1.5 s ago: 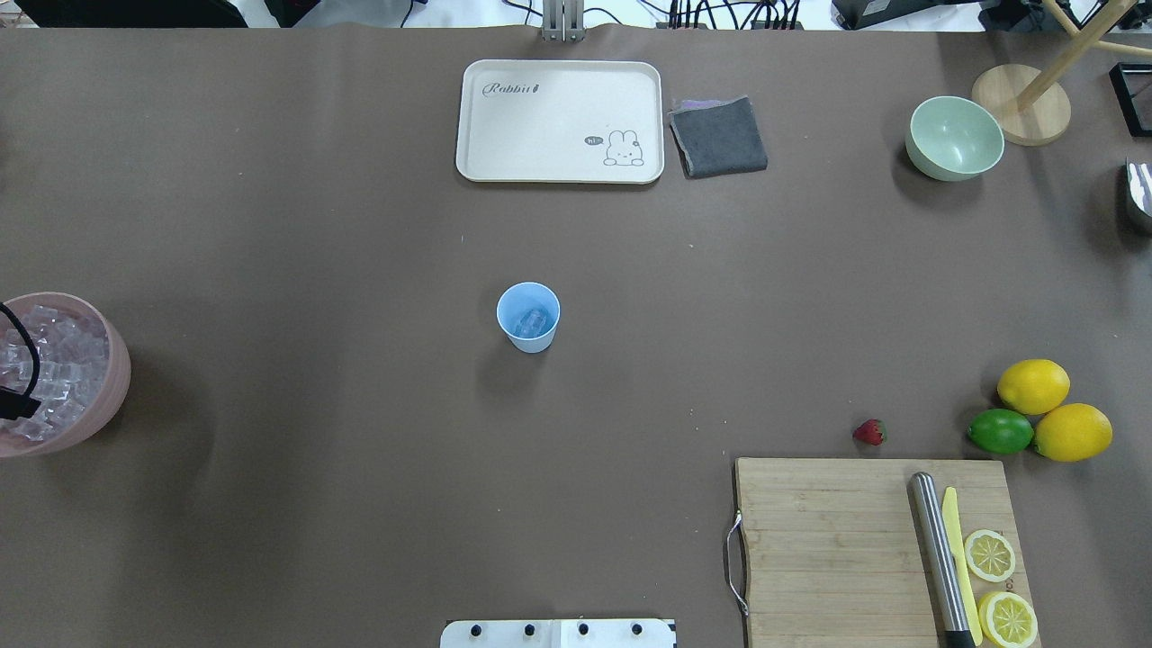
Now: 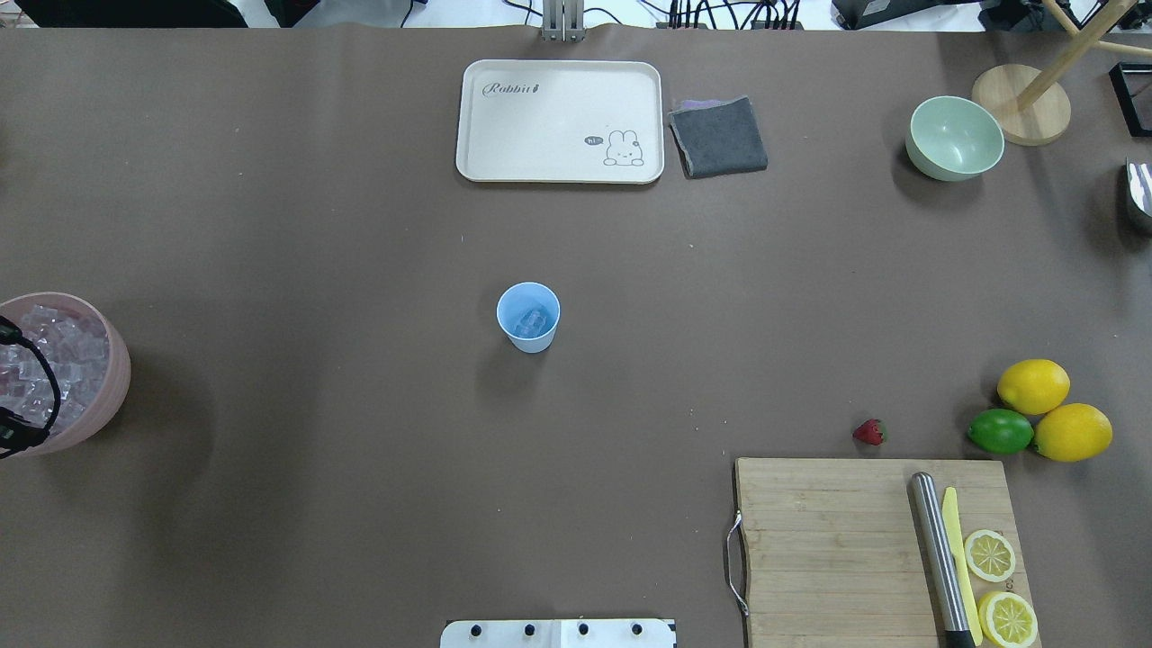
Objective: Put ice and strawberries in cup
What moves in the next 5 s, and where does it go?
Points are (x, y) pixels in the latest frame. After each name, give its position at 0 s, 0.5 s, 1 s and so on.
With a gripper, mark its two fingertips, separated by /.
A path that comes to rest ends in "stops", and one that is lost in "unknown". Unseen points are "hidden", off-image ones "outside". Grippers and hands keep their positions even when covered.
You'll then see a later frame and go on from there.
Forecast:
robot's left gripper: (15, 423)/(40, 437) (14, 424)/(39, 438) (12, 424)/(38, 438) (16, 422)/(40, 436) (35, 420)/(42, 424) (39, 414)/(44, 417) (18, 388)/(27, 393) (11, 359)/(49, 381) (20, 348)/(58, 368) (20, 354)/(63, 368) (19, 363)/(72, 368)

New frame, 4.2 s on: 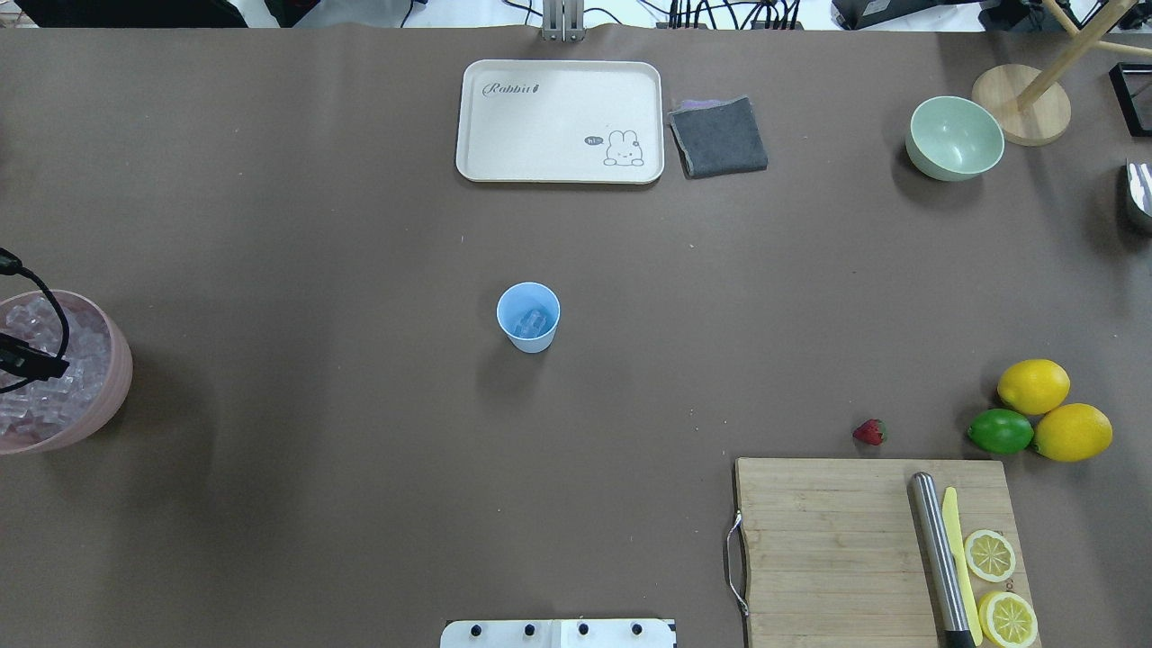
clear ice cube: hidden hidden hidden hidden hidden (51, 395) (119, 346) (253, 268) (382, 274) (481, 290) (520, 314)
robot's left gripper: (22, 349)/(60, 367) (18, 358)/(66, 368) (21, 366)/(73, 370) (31, 375)/(81, 377) (50, 383)/(76, 385) (46, 382)/(65, 384) (52, 324)/(73, 326) (244, 262)/(265, 262) (412, 269)/(433, 268) (500, 298)/(521, 297) (511, 314)/(535, 314)
robot's right gripper: outside outside outside outside outside outside outside outside outside outside (1105, 240)/outside

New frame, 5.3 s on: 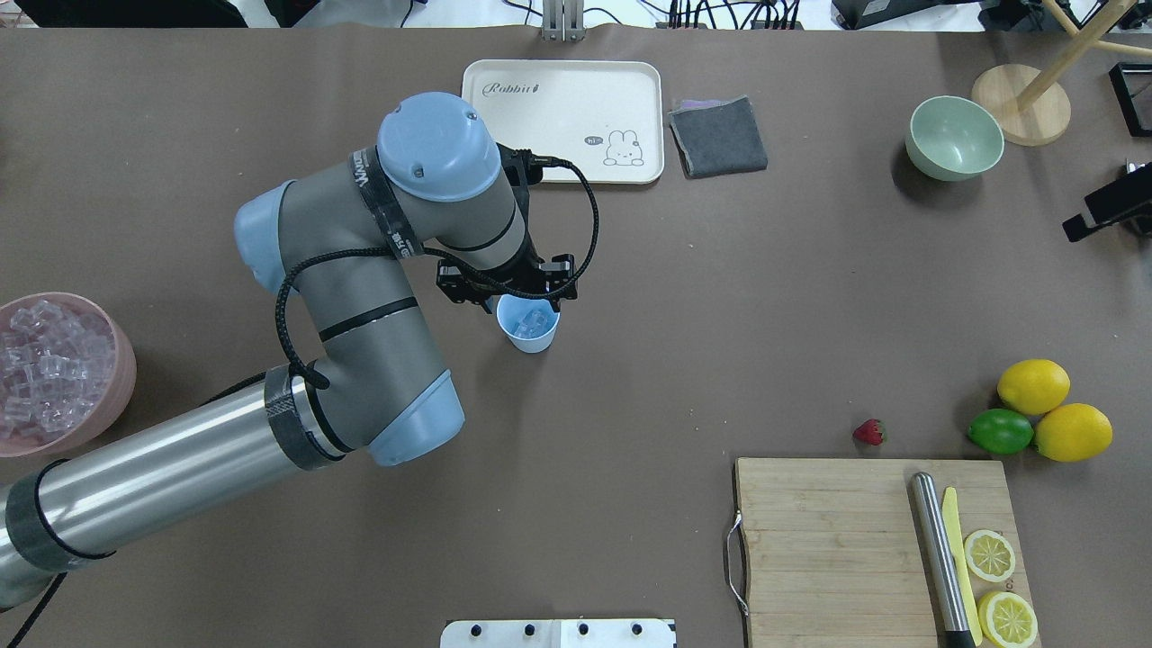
red strawberry: (869, 432) (869, 432) (869, 432) (869, 432) (869, 432) (869, 432) (867, 430) (802, 385) (738, 340) (674, 307) (609, 300)
robot's left gripper: (488, 301)/(551, 300) (363, 245)/(434, 251) (276, 206)/(347, 214) (266, 202)/(339, 209) (270, 201)/(342, 207) (273, 201)/(346, 205) (273, 202)/(346, 206) (273, 202)/(346, 205) (258, 192)/(331, 198) (187, 183)/(258, 199) (141, 177)/(212, 197)
robot's right gripper: (1055, 237)/(1121, 230) (925, 271)/(994, 271) (851, 346)/(920, 344) (834, 384)/(901, 381) (843, 405)/(902, 402) (840, 417)/(897, 413) (841, 424)/(890, 420) (846, 426)/(869, 423) (762, 354)/(787, 353) (621, 273)/(647, 276) (526, 252)/(552, 256)

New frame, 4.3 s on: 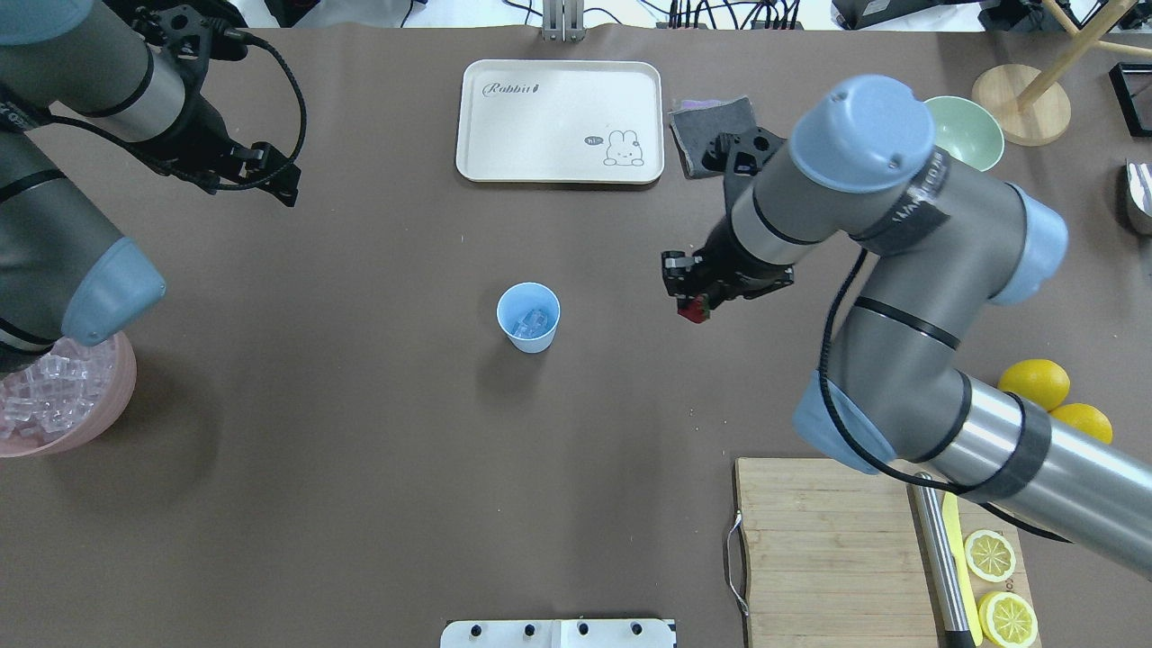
red strawberry: (695, 310) (630, 302) (566, 295) (521, 295) (524, 314) stops
robot's left gripper: (214, 186)/(285, 199) (147, 178)/(218, 198) (138, 176)/(209, 196) (138, 176)/(209, 196) (137, 176)/(209, 195) (59, 138)/(136, 160) outside outside outside outside outside
robot's right gripper: (670, 296)/(696, 297) (546, 250)/(572, 254) (509, 265)/(534, 269) (511, 286)/(536, 289) (503, 295)/(555, 302) (608, 259)/(685, 262) (944, 199)/(1018, 186) outside outside outside outside

